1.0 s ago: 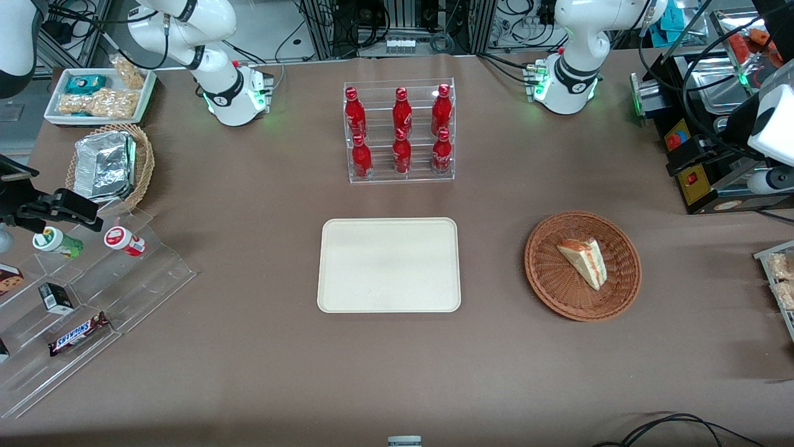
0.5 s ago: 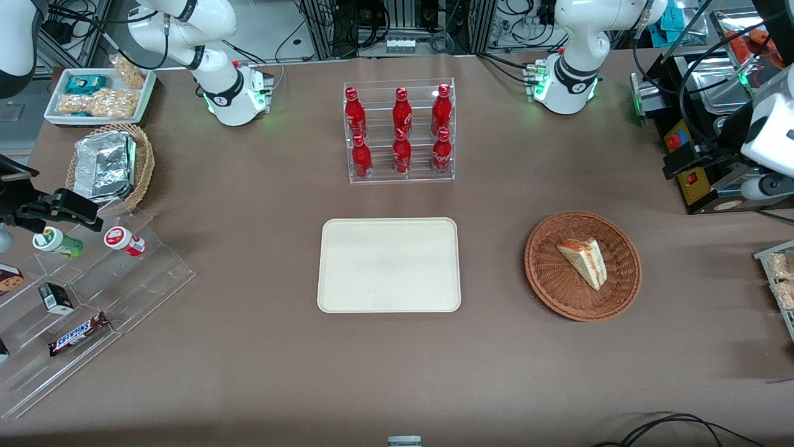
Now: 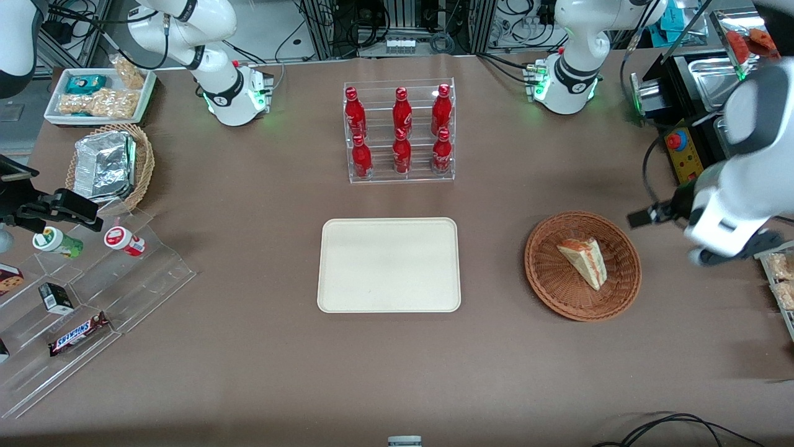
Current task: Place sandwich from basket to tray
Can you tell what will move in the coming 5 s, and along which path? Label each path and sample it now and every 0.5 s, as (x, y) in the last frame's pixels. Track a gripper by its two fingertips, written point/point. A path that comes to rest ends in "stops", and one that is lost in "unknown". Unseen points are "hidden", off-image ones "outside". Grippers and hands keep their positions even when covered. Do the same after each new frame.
wedge sandwich: (584, 262) (584, 262) (584, 262) (584, 262) (584, 264) (585, 263) (494, 265) (417, 259) (396, 255) stops
gripper: (631, 223)/(674, 210) (596, 261)/(625, 240) (579, 265)/(603, 241) (571, 264)/(594, 242) (575, 264)/(587, 251) (583, 255)/(589, 251) (480, 250)/(486, 249) (411, 246)/(417, 245) (388, 244)/(404, 242) (385, 251)/(418, 244) (455, 246)/(496, 237)

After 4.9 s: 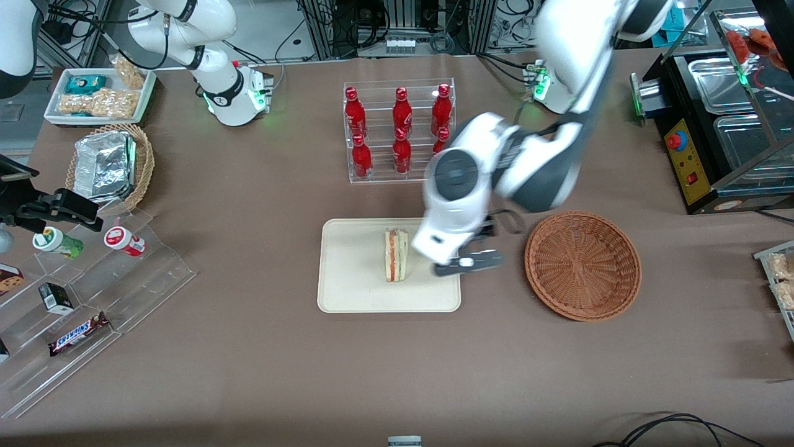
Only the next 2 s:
gripper: (436, 248)/(476, 240) (565, 221)/(609, 210) (677, 200)/(724, 191) (689, 172)/(741, 166) (676, 154)/(730, 149)

